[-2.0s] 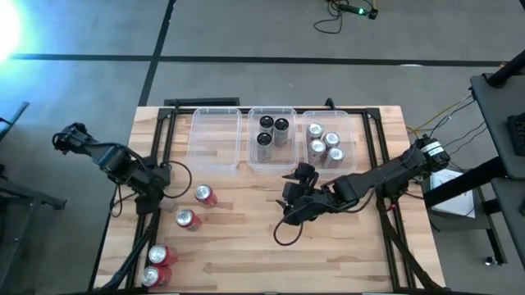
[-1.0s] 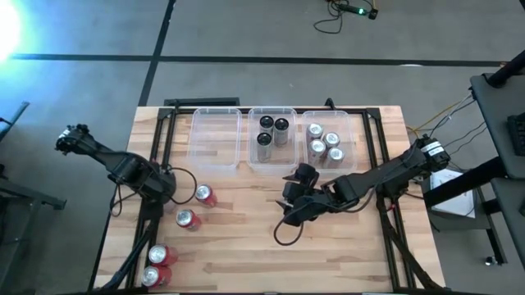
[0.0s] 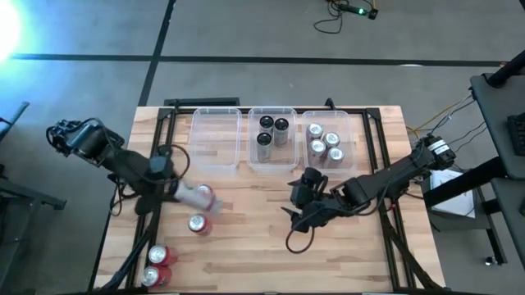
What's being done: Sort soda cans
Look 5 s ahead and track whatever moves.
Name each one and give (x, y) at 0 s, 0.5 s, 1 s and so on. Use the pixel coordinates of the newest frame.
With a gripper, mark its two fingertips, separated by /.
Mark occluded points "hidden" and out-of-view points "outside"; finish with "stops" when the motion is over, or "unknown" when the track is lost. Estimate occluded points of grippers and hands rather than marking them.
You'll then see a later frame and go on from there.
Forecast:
tall silver can with black lid: (199, 199) (251, 164) (268, 148) (277, 141) (276, 142) (276, 145) stops
robot's left gripper: (183, 185)/(180, 199) (238, 154)/(235, 169) (268, 132)/(264, 146) (268, 130)/(264, 143) (269, 133)/(265, 145) (272, 138)/(268, 150) (274, 139)/(271, 152) (275, 140)/(272, 153) (275, 138)/(272, 153) (273, 131)/(271, 146) (251, 154)/(249, 172)
robot's right gripper: (282, 206)/(288, 185) (292, 208)/(299, 188) (297, 222)/(305, 202) (299, 224)/(307, 205) (299, 223)/(307, 205) (299, 223)/(307, 205) (297, 225)/(305, 206) stops

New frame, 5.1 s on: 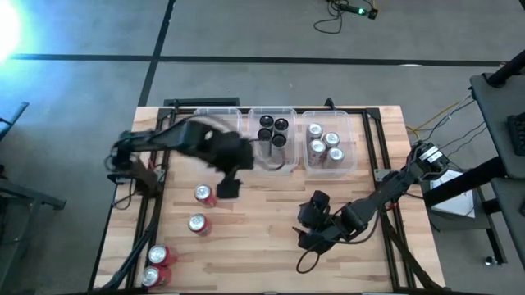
red soda can: (206, 196) (206, 196) (206, 196) (206, 196) hidden hidden hidden hidden (215, 129) (216, 133) (214, 134)
robot's left gripper: (243, 162)/(242, 181) (202, 187)/(212, 201) (197, 191)/(210, 201) (190, 188)/(207, 198) (198, 189)/(214, 199) (200, 192)/(211, 200) (215, 186)/(223, 200) (209, 130)/(221, 142) (206, 124)/(219, 129) (210, 126)/(222, 131) (207, 128)/(220, 131)

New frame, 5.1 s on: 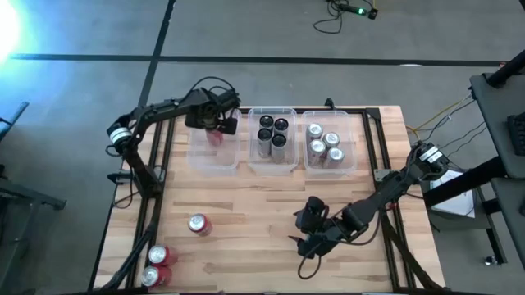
robot's left gripper: (206, 128)/(220, 130) (205, 127)/(221, 130) (206, 115)/(222, 118) (203, 128)/(219, 138) (187, 189)/(202, 206) (191, 213)/(201, 232) (193, 213)/(202, 232) (192, 212)/(201, 232) (192, 212)/(201, 231) (197, 217)/(205, 235) (203, 216)/(210, 230)

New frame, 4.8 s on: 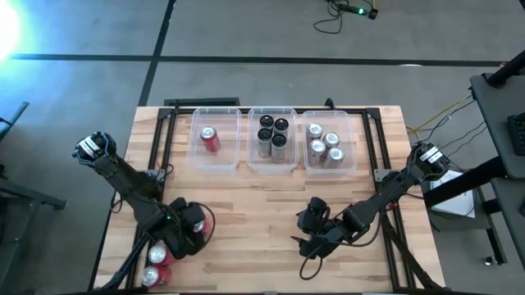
red soda can: (200, 226) (213, 180) hidden hidden (223, 134) (226, 136) stops
robot's left gripper: (198, 219)/(204, 232) (207, 180)/(217, 194) (206, 131)/(219, 138) (213, 136)/(225, 142) (222, 128)/(230, 138) (227, 133)/(231, 145) (227, 132)/(233, 143) (224, 128)/(231, 141) (225, 126)/(232, 139) (213, 148)/(219, 162) (179, 199)/(189, 213)

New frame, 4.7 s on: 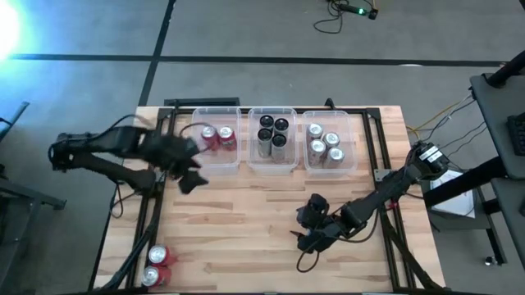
robot's left gripper: (203, 167)/(209, 180) (170, 217)/(182, 231) (152, 242)/(170, 254) (144, 245)/(164, 258) (148, 248)/(167, 261) (149, 249)/(168, 262) (152, 253)/(167, 265) (158, 251)/(170, 261) (172, 239)/(183, 250) (182, 225)/(193, 237) (185, 220)/(197, 231)
robot's right gripper: (291, 231)/(297, 212) (289, 232)/(294, 212) (289, 233)/(294, 212) (290, 234)/(294, 213) (292, 238)/(296, 217) (293, 240)/(296, 219) (293, 240)/(297, 219) (294, 241)/(298, 221) (295, 242)/(298, 221) (296, 246)/(299, 225) (300, 251)/(302, 229)

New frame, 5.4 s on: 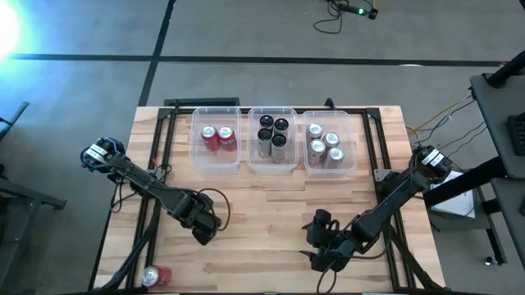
red soda can: hidden hidden hidden hidden hidden (201, 142) (209, 148) stops
robot's left gripper: (187, 219)/(200, 232) (192, 219)/(204, 232) (192, 219)/(203, 230) (192, 204)/(201, 216) (197, 144)/(211, 151) (197, 142)/(210, 149) (204, 145)/(215, 153) (204, 148)/(216, 155) (202, 147)/(216, 155) (204, 138)/(218, 147) (211, 170)/(223, 184)
robot's right gripper: (300, 251)/(302, 229) (300, 251)/(302, 229) (300, 251)/(302, 229) (300, 250)/(302, 229) (293, 239)/(296, 218) (293, 233)/(297, 213) stops

